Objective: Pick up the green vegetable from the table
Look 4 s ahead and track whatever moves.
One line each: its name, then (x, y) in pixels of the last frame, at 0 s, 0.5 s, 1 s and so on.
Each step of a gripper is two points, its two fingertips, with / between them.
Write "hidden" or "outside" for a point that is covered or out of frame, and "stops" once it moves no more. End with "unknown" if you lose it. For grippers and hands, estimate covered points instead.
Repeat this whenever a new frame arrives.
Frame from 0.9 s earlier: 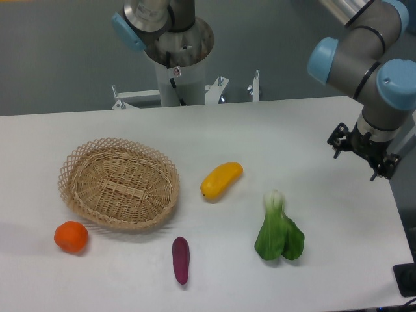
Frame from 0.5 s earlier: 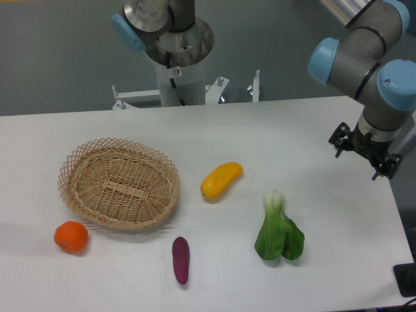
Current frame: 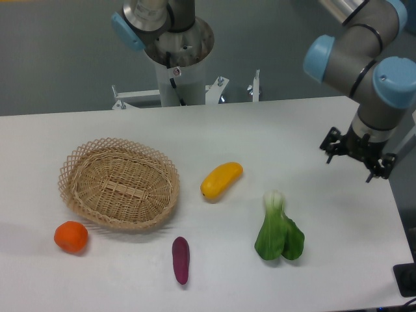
green bok choy: (279, 229) (279, 229) (279, 229) (279, 229) (276, 229) (281, 226) (285, 224) (299, 214) (315, 203)
gripper: (368, 178)/(332, 161) (316, 204)/(279, 194) (297, 220)/(263, 209) (296, 222)/(262, 212) (290, 223)/(256, 213) (279, 222)/(266, 218) (287, 218)/(274, 214) (312, 209)/(298, 206) (340, 189)/(326, 184)

